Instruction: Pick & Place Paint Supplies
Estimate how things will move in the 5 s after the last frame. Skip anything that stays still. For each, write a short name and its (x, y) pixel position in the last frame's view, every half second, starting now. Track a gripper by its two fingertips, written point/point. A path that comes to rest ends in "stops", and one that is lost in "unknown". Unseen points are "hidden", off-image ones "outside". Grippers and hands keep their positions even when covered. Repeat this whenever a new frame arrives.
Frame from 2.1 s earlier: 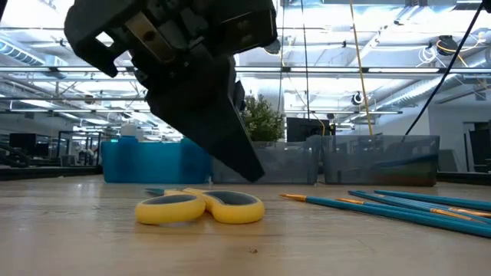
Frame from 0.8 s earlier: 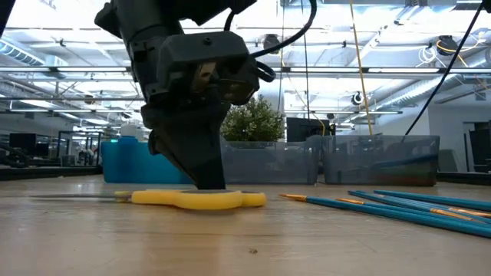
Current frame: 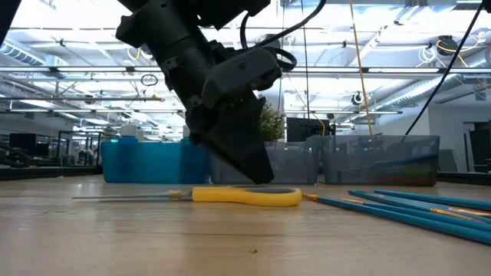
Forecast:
yellow-handled scissors: (221, 195) (221, 195) (220, 195) (219, 195) (215, 184) (206, 144) (210, 119) (214, 95) (216, 81) stops
robot's left gripper: (264, 179)/(270, 177) (256, 181)/(264, 181) (237, 198)/(241, 201) (227, 203)/(232, 206) (227, 205)/(228, 205) (239, 136)/(239, 136) (245, 92)/(246, 92) (234, 63)/(234, 63) (232, 60)/(233, 61) (233, 62)/(234, 62) (234, 64)/(234, 65)
robot's right gripper: outside outside outside outside outside outside outside (298, 54)/(295, 74) (265, 46)/(265, 73) (231, 63)/(238, 90) (232, 69)/(234, 83)

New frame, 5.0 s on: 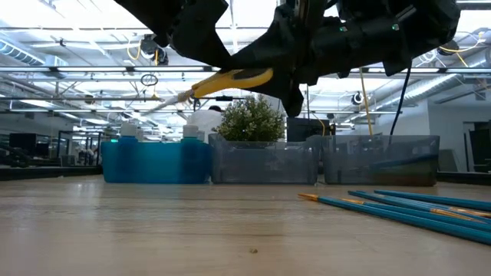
yellow-handled scissors: (218, 84) (216, 95) (234, 41) (302, 62) (353, 84) (379, 110) (380, 129) (387, 143) (390, 149) stops
robot's left gripper: (234, 64)/(234, 65) (237, 67)/(238, 67) (229, 6)/outside outside (208, 15)/outside (199, 56)/(197, 38) stops
robot's right gripper: (232, 69)/(234, 83) (235, 81)/(235, 83) (252, 36)/(252, 39) (325, 47)/(325, 48) (362, 70)/(362, 71) (386, 96)/(387, 97) (385, 113)/(386, 114) (379, 115)/(382, 117) (377, 114)/(382, 117) (359, 41)/(357, 50) outside

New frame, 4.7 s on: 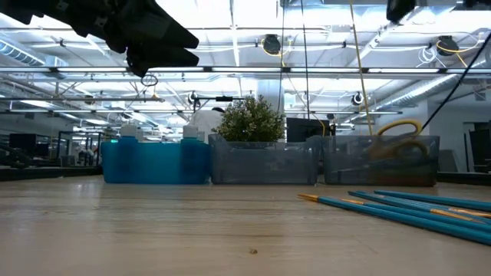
yellow-handled scissors: (390, 149) (390, 149) (390, 149) (390, 148) (387, 138) (382, 127) (374, 125) (373, 127) (376, 130) (373, 133) (374, 141)
dark gray plastic bin: (381, 160) (381, 160) (381, 160) (381, 160) (379, 160) (378, 160) (374, 161) (370, 161) (367, 161) stops
robot's left gripper: (200, 58)/(199, 41) (202, 62)/(202, 45) (200, 69)/(201, 51) stops
robot's right gripper: outside (350, 26)/(346, 31) (389, 111)/(393, 107) (396, 122)/(399, 120) (394, 114)/(395, 113) (393, 103)/(395, 103) (381, 100)/(382, 100) (386, 107)/(388, 107) (393, 117)/(395, 117) (386, 110)/(388, 110) (377, 103)/(380, 103)

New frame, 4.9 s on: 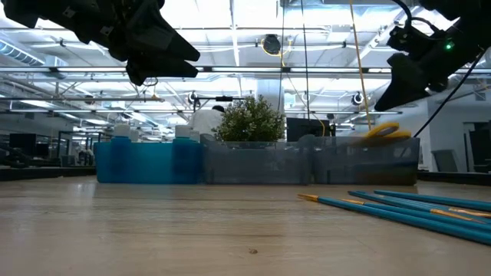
yellow-handled scissors: (374, 138) (373, 151) (372, 161) stops
robot's right gripper: (379, 103)/(382, 103) (381, 110)/(383, 112) (382, 124)/(384, 124) (361, 102)/(362, 102) (359, 7)/(356, 12) outside outside outside outside outside outside

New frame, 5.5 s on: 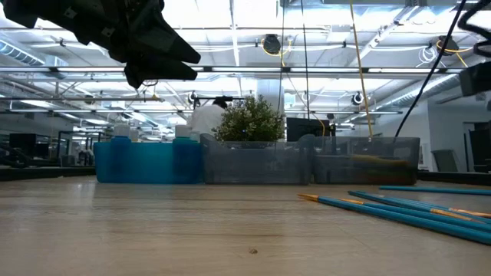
blue paintbrush: (443, 190) (443, 190) (441, 188) (417, 165) (332, 89) (295, 91) (291, 95) (285, 96) (278, 110) stops
robot's left gripper: (198, 73)/(201, 57) (198, 73)/(201, 57) (198, 73)/(201, 57) (199, 72)/(202, 55) (204, 66)/(214, 52) (222, 80)/(232, 66) (239, 65)/(244, 36) (235, 79)/(240, 54) (232, 89)/(237, 66) (232, 87)/(234, 72) (232, 83)/(233, 77)
robot's right gripper: outside outside outside (487, 162)/(487, 162) (365, 99)/(365, 99) (314, 102)/(314, 102) (336, 123)/(336, 123) (326, 113)/(326, 113) (317, 128)/(317, 128) stops

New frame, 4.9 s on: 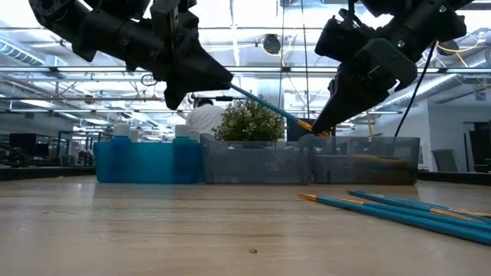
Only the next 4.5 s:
blue paintbrush: (278, 110) (278, 110) (268, 115) (258, 117) (250, 135) (253, 136) (262, 144) (258, 160) (258, 173) (258, 179)
robot's left gripper: (232, 84)/(233, 76) (233, 81)/(233, 79) (233, 82)/(233, 81) (228, 82)/(229, 82) (222, 105)/(222, 104) (223, 101)/(224, 100) (235, 116)/(236, 114) (231, 118)/(240, 111) (240, 104)/(249, 85) (243, 67)/(244, 38)
robot's right gripper: (317, 127)/(317, 127) (318, 128)/(318, 128) (327, 111)/(324, 115) (352, 58)/(341, 74) (348, 51)/(337, 67) (346, 52)/(336, 68) (342, 54)/(333, 69) (343, 54)/(333, 69) (343, 54)/(333, 69) (331, 43)/(322, 60)

